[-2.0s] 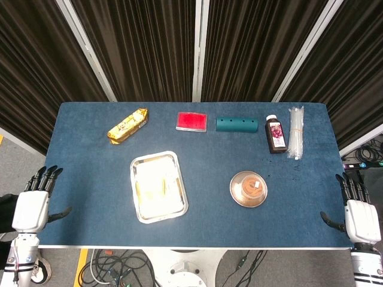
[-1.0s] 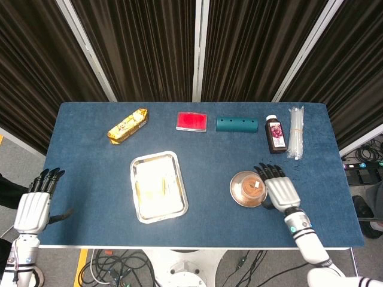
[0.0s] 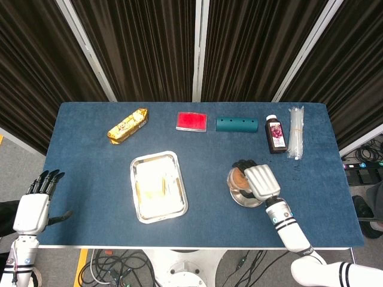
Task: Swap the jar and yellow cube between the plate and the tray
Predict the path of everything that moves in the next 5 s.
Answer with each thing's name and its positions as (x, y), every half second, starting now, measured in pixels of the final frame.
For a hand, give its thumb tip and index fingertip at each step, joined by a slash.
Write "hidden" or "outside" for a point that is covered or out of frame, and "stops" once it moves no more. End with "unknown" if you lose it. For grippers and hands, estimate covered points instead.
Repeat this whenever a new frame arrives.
small clear jar with brown contents: (239, 180) (207, 191) (207, 195) stops
yellow cube: (154, 186) (154, 186) (154, 186) (154, 186) (154, 186) (154, 186) (159, 179) (173, 162) (191, 156) (198, 159) (199, 159)
left robot hand: (72, 212)/(64, 173) (69, 213)/(62, 174) (69, 213)/(61, 174) (87, 211)/(83, 171) (127, 207)/(130, 167) (151, 205)/(157, 167) (160, 194)/(168, 160) (176, 174)/(184, 146) (192, 167)/(202, 140) (193, 172)/(205, 138) (184, 186)/(196, 150)
right robot hand: (241, 191)/(233, 166) (210, 203)/(198, 177) (211, 206)/(196, 177) (237, 198)/(227, 159) (281, 181)/(289, 138) (301, 177)/(314, 133) (306, 177)/(324, 136) (317, 176)/(343, 139) (329, 175)/(358, 139) stops

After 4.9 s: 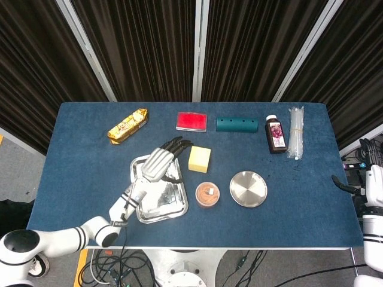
small clear jar with brown contents: (207, 195) (207, 195) (207, 195) (207, 198) (206, 198) (159, 184) stops
yellow cube: (199, 159) (199, 159) (199, 159) (199, 159) (199, 159) (199, 159) (199, 159) (199, 159) (199, 159) (203, 159) (233, 172)
left robot hand: (183, 181)/(193, 144) (191, 207)/(208, 173) (202, 215)/(222, 184) (202, 213)/(223, 188) (200, 212)/(220, 191) (162, 195)/(168, 173) (154, 196)/(160, 159) (114, 198)/(115, 157) (93, 204)/(85, 164) (89, 204)/(80, 165) (91, 204)/(83, 165)
right robot hand: (332, 176)/(360, 140) (333, 177)/(361, 142) (335, 178)/(363, 144) (337, 179)/(366, 145) (336, 178)/(365, 143) (325, 178)/(350, 143) (303, 175)/(320, 138) (256, 174)/(256, 136) (212, 172)/(203, 137) (206, 170)/(200, 138) (236, 184)/(231, 151)

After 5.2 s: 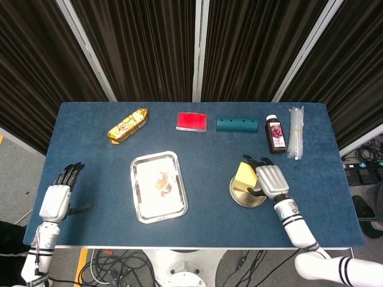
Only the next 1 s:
yellow cube: (245, 177) (249, 184) (251, 187)
right robot hand: (248, 189)/(243, 155) (251, 196)/(248, 161) (253, 203)/(248, 165)

